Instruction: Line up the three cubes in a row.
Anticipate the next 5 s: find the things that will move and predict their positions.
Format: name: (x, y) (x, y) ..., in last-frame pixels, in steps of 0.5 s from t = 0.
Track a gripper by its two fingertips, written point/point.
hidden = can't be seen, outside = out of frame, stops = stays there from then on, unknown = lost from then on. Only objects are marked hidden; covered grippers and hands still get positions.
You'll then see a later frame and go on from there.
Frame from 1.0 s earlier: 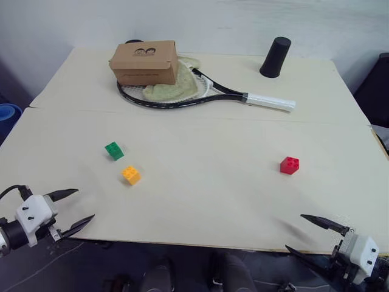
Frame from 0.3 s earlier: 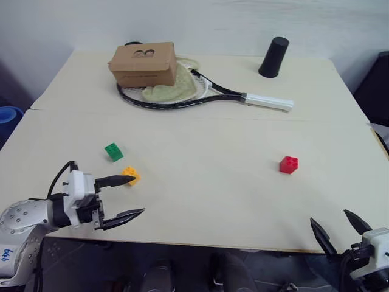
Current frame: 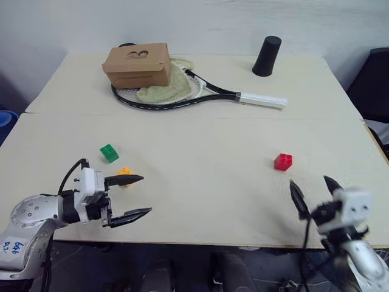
red cube: (283, 162) (278, 160) (260, 154) (251, 190) stops
green cube: (109, 153) (111, 153) (111, 153) (111, 153) (111, 153) (108, 153) (111, 152) (111, 152) (119, 154) (162, 168) (204, 181)
left gripper: (144, 178)/(153, 208) (149, 175)/(157, 205) (148, 174)/(156, 205) (146, 176)/(155, 207) (144, 176)/(153, 206) (82, 183)/(102, 202) (49, 181)/(73, 190) (97, 136)/(113, 151) (118, 146)/(129, 158) (162, 159)/(169, 173) (206, 173)/(210, 188)
right gripper: (324, 176)/(291, 179) (294, 152)/(269, 153) (265, 145)/(253, 155) (248, 181)/(249, 195) (249, 179)/(252, 198) (268, 167)/(264, 195) (271, 161)/(264, 193) (271, 156)/(262, 189) (277, 163)/(266, 197) (281, 175)/(272, 210) (284, 186)/(278, 223)

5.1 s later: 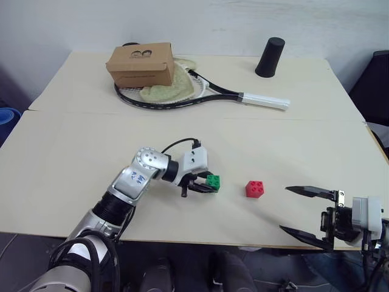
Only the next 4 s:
orange cube: hidden (132, 173) (128, 176) (125, 176) (124, 176) (130, 176) (156, 180) (170, 187) (168, 186)
left gripper: (215, 175)/(218, 191) (220, 179)/(222, 195) (207, 158)/(206, 182) (167, 155)/(172, 177) (141, 161)/(151, 179) (134, 168)/(141, 179) (165, 173)/(165, 186) (177, 179)/(175, 195) (167, 167)/(165, 195)
right gripper: (285, 188)/(279, 226) (286, 185)/(278, 221) (281, 181)/(273, 217) (269, 176)/(263, 213) (258, 173)/(253, 210) (254, 174)/(250, 211) (260, 177)/(255, 214) (264, 179)/(258, 216) (266, 181)/(260, 218)

